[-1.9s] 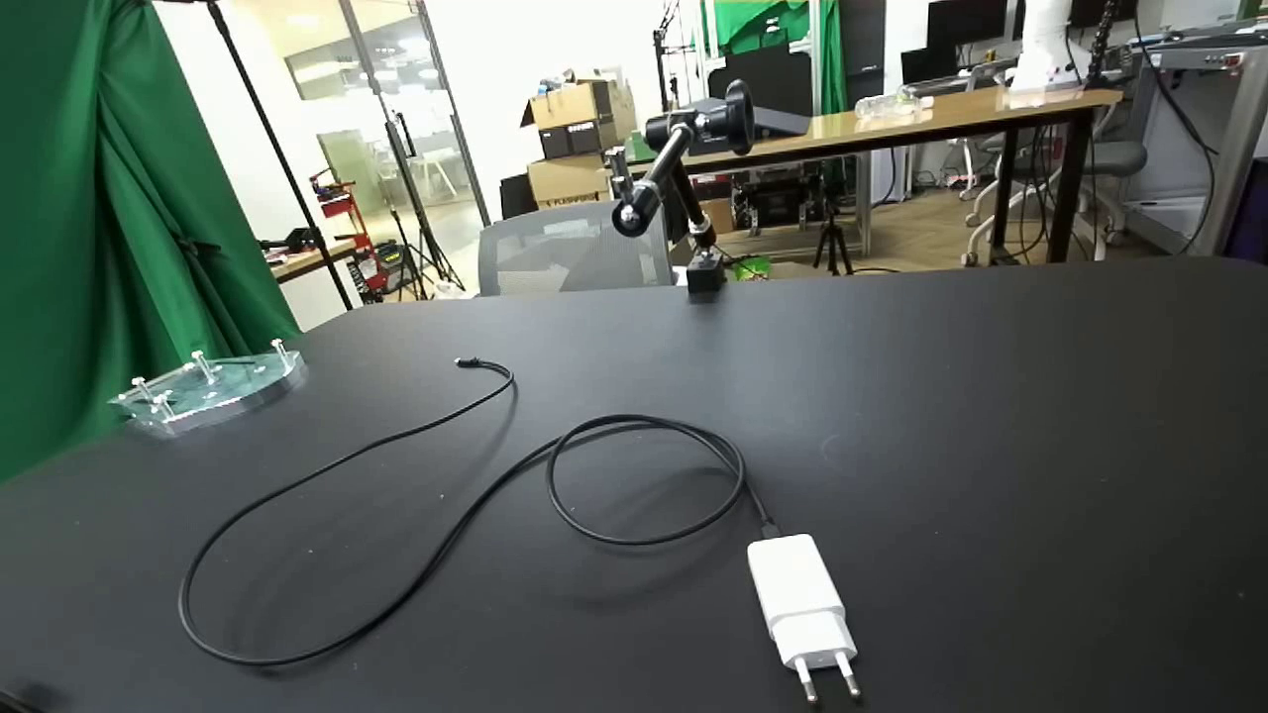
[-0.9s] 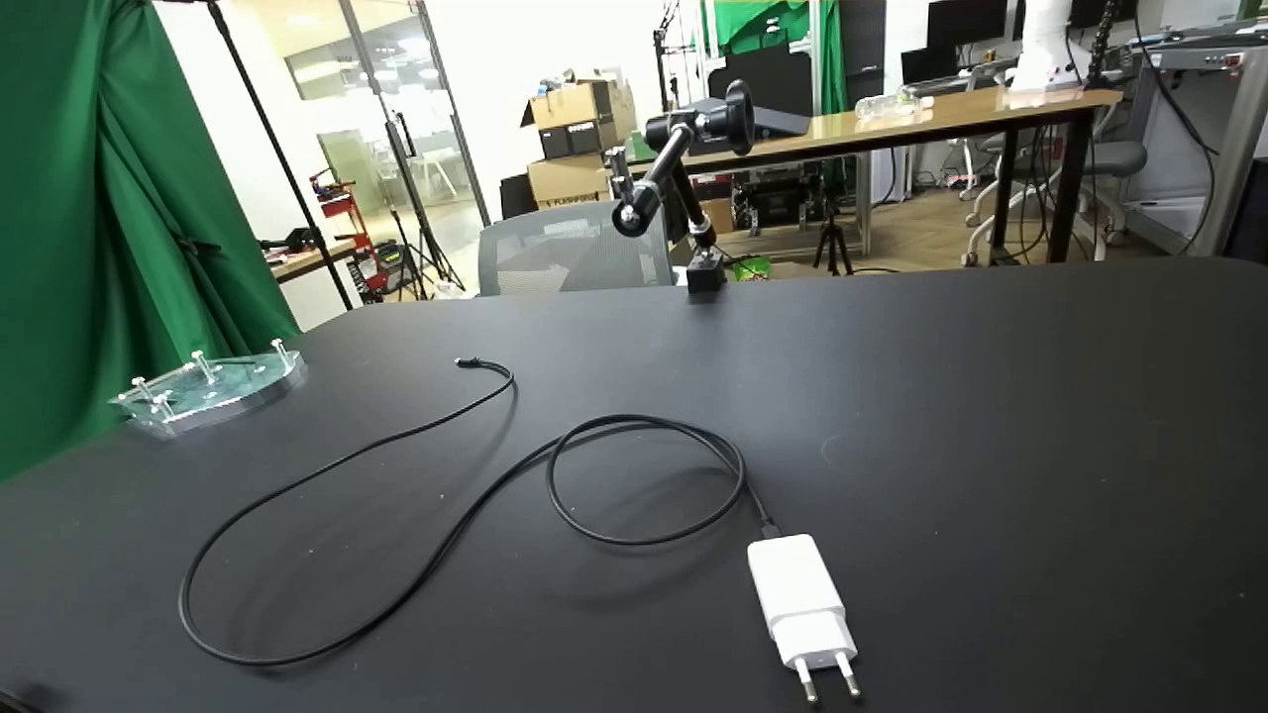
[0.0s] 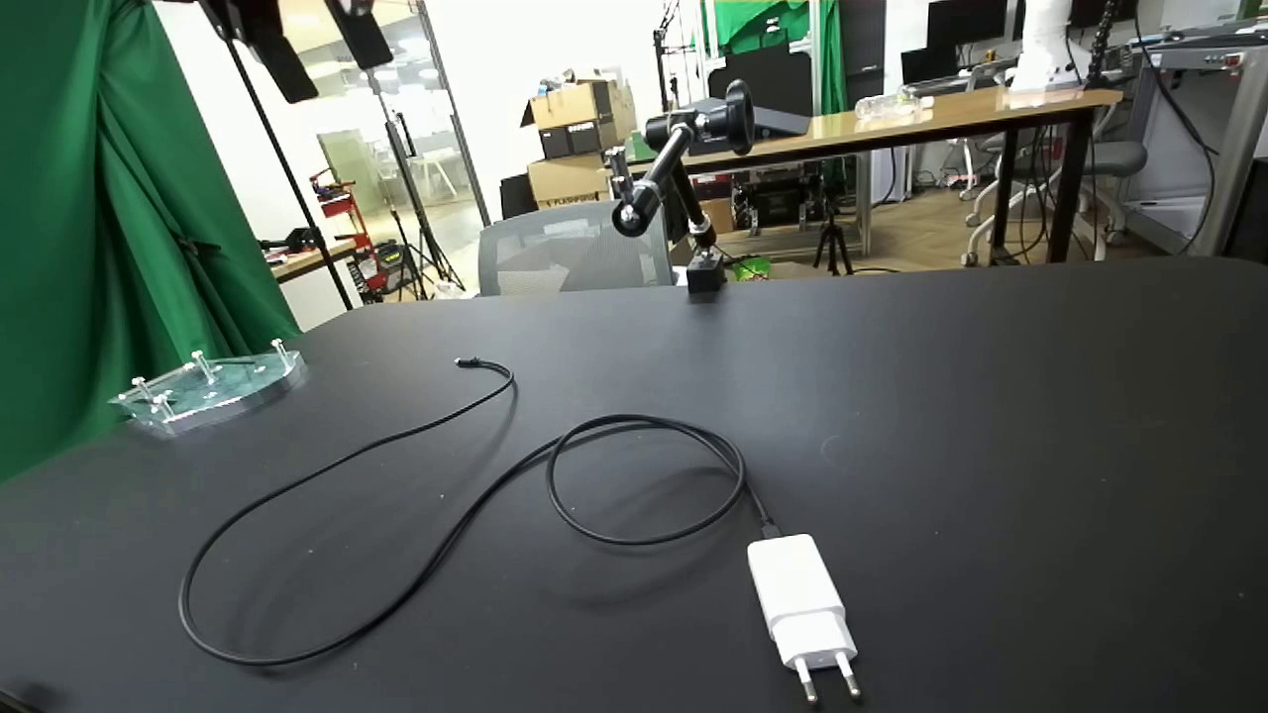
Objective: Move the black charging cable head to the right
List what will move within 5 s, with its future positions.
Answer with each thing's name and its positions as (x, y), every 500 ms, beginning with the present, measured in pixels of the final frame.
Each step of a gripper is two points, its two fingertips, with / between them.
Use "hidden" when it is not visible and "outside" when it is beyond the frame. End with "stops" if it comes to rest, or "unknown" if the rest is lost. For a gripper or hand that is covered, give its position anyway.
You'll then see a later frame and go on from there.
black charging cable: (481, 499) (481, 499) (481, 499) (481, 499) (481, 499) (481, 499) (481, 498) (477, 495) (437, 494) (385, 493) (365, 484)
gripper: (378, 64)/(308, 97) (393, 232)/(325, 239) (407, 307)/(342, 305) (424, 353)/(363, 341) (461, 425)/(405, 403) (474, 463)/(437, 444) (467, 445)/(458, 440) (459, 436)/(456, 434) (411, 395)/(407, 394) (344, 353)/(341, 352) (317, 340)/(316, 339)

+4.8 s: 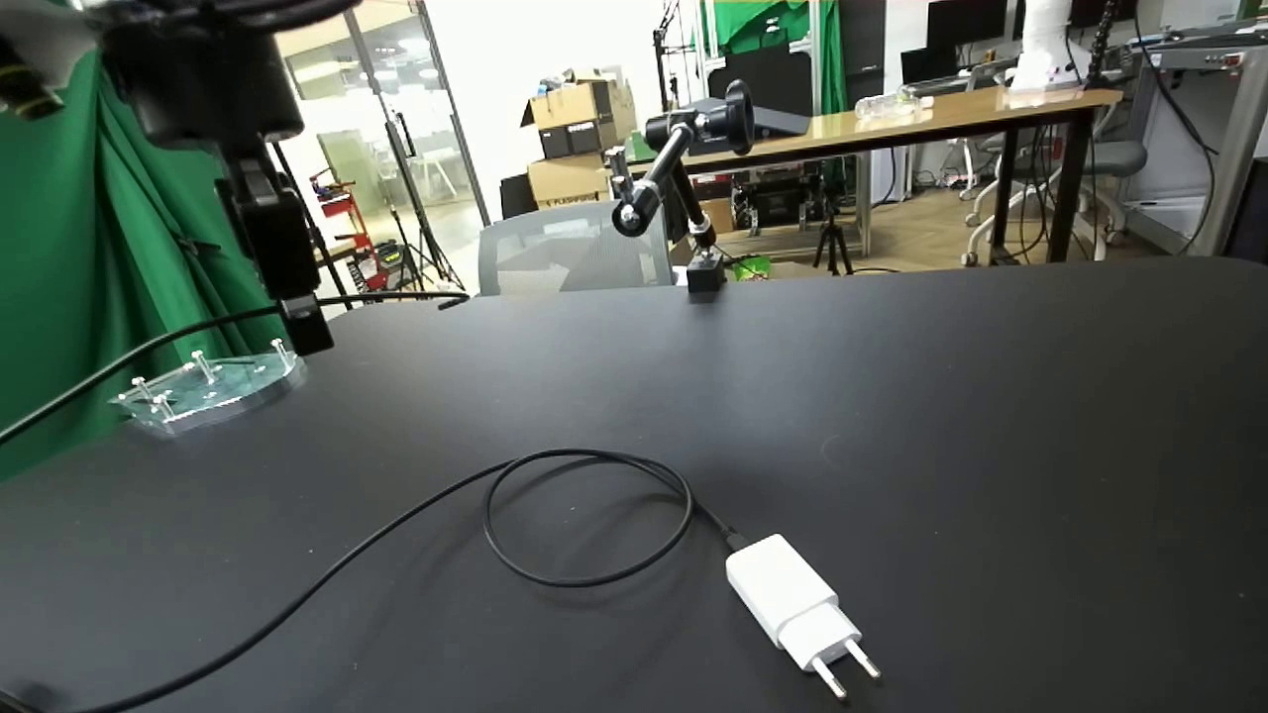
black charging cable: (367, 491) (362, 471) (353, 446) (355, 466) (396, 470) (437, 475) (535, 500) (556, 517) stops
gripper: (318, 347)/(316, 345) (340, 314)/(340, 312) (422, 292)/(423, 289) (413, 325)/(414, 321) (420, 336)/(421, 331) (538, 377)/(539, 371) (639, 471)/(641, 464) (599, 547)/(603, 539) (610, 559)/(625, 528) (604, 548)/(640, 464) (476, 502)/(531, 409)

